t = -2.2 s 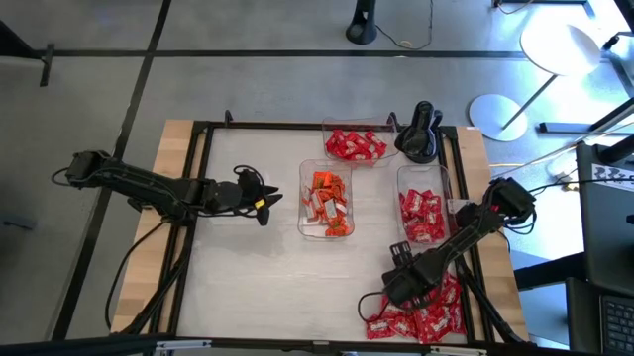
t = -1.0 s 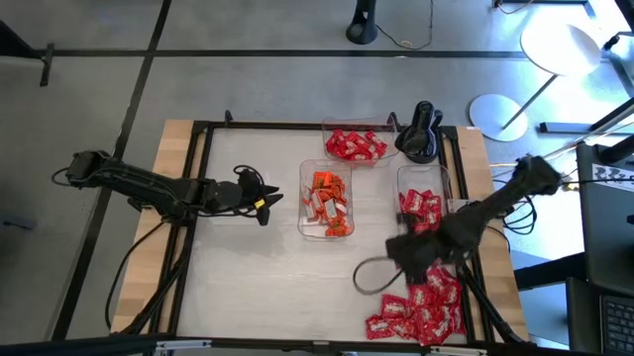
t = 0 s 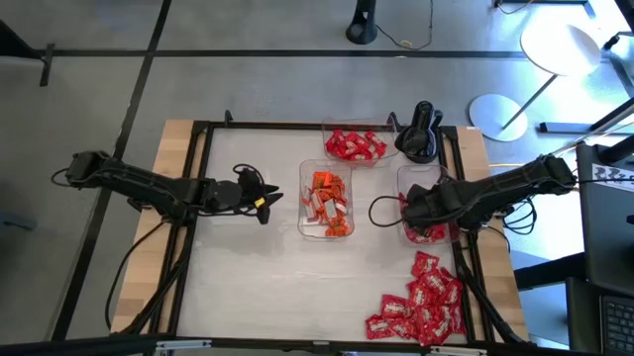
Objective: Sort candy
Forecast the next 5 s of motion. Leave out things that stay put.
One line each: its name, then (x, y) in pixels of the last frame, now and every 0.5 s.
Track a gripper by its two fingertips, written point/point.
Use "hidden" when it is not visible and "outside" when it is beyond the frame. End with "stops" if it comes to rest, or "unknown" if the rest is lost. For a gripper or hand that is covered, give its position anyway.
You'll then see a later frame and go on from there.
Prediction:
robot's left gripper: (279, 189)/(283, 194) (265, 179)/(276, 187) (256, 188)/(269, 197) (259, 194)/(270, 203) (262, 197)/(267, 200) (293, 175)/(296, 179) (312, 188)/(316, 194) (293, 187)/(299, 199) (278, 189)/(285, 201) stops
robot's right gripper: (424, 211)/(432, 199) (407, 214)/(418, 197) (404, 212)/(415, 195) (403, 212)/(414, 195) (402, 212)/(413, 195) (402, 211)/(413, 194) (399, 211)/(409, 194) (394, 222)/(402, 204) (408, 286)/(408, 265) (428, 289)/(431, 267) (429, 289)/(431, 269)

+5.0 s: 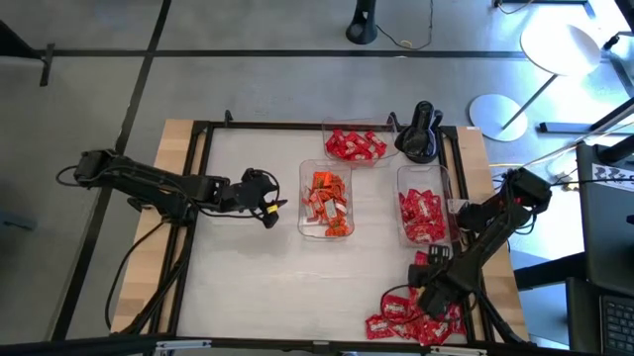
red candy packet: hidden hidden hidden (418, 238) hidden hidden hidden (421, 210) stops
robot's right gripper: (429, 289)/(431, 269) (432, 282)/(433, 270) (436, 287)/(436, 285) (411, 237)/(412, 236) (418, 200)/(419, 199) (417, 205)/(422, 199) (411, 222)/(421, 207) (412, 279)/(413, 260) (420, 280)/(431, 267) (422, 273)/(436, 263) (414, 274)/(429, 265)

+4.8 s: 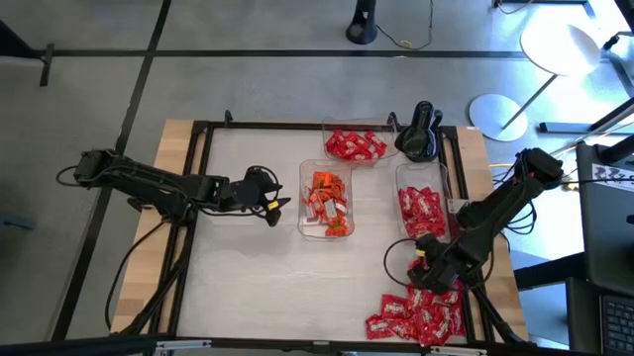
red candy packet: (424, 266) (420, 269) hidden (408, 236) (411, 224) (415, 214) stops
red candy packet: (424, 314) (424, 314) (424, 314) (424, 314) (424, 314) (424, 314) hidden hidden hidden (423, 310) (415, 262)
robot's right gripper: (417, 276)/(432, 268) (414, 273)/(428, 263) (414, 272)/(420, 267) (402, 263)/(403, 259) (415, 216)/(418, 212) (418, 220)/(429, 209) (408, 288)/(409, 266) (417, 303)/(418, 281) (416, 306)/(417, 288) (420, 295)/(420, 293) (412, 256)/(412, 255)

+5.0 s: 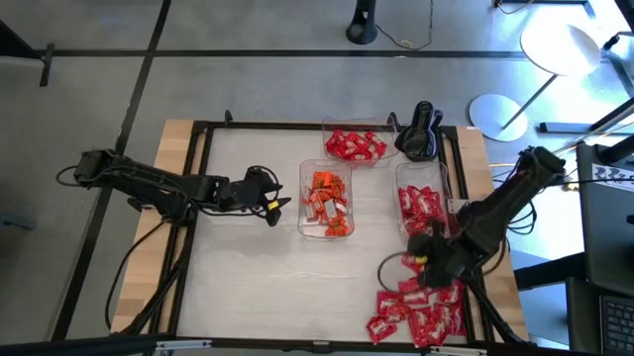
red candy packet: (415, 262) (416, 222) (413, 212) stops
red candy packet: (413, 291) (413, 291) (413, 291) (413, 291) hidden hidden hidden hidden (426, 220) hidden hidden
robot's right gripper: (412, 256)/(412, 255) (419, 211)/(421, 209) (419, 211)/(426, 200) (402, 276)/(400, 258) (411, 296)/(408, 281) (409, 292)/(408, 280) (408, 290)/(408, 286) (410, 278)/(410, 278) (414, 235)/(414, 234) (431, 195)/(432, 195) (430, 197)/(436, 190)

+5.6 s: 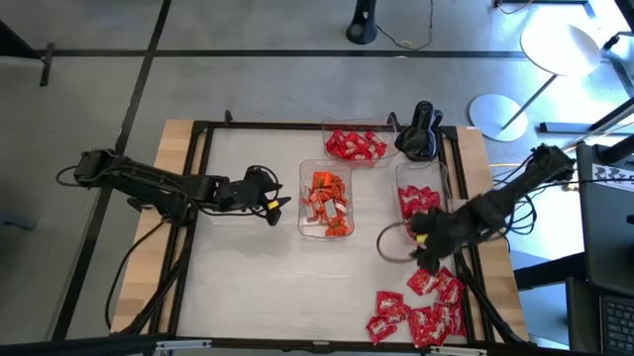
red candy packet: (423, 281) (423, 281) (423, 281) (422, 282) (421, 282) (420, 280) (417, 279) (410, 238) (411, 225) (412, 214) (414, 214)
robot's right gripper: (411, 254)/(414, 239) (419, 273)/(426, 260) (422, 279)/(430, 266) (427, 271)/(435, 258) (424, 282)/(433, 270) (418, 282)/(427, 272) (416, 279)/(417, 277) (409, 238)/(410, 237) (416, 201)/(418, 200) (418, 208)/(425, 201) (388, 257)/(392, 243)

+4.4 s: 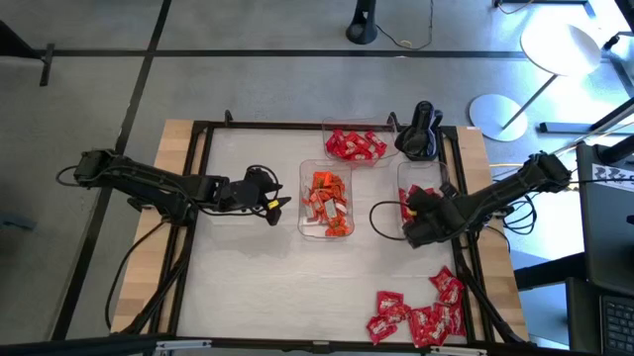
red candy packet: (397, 312) (397, 312) (397, 312) (397, 312) (397, 310) (397, 311) (396, 312) (395, 312) (397, 310) (399, 308) (403, 293)
robot's right gripper: (418, 207)/(423, 202) (394, 238)/(400, 225) (395, 294)/(394, 279) (399, 303)/(397, 288) (398, 300)/(397, 285) (398, 295)/(398, 293) (402, 288)/(402, 288) (399, 301)/(399, 295) (401, 318)/(400, 297) (402, 303)/(402, 298) (405, 293)/(405, 290)

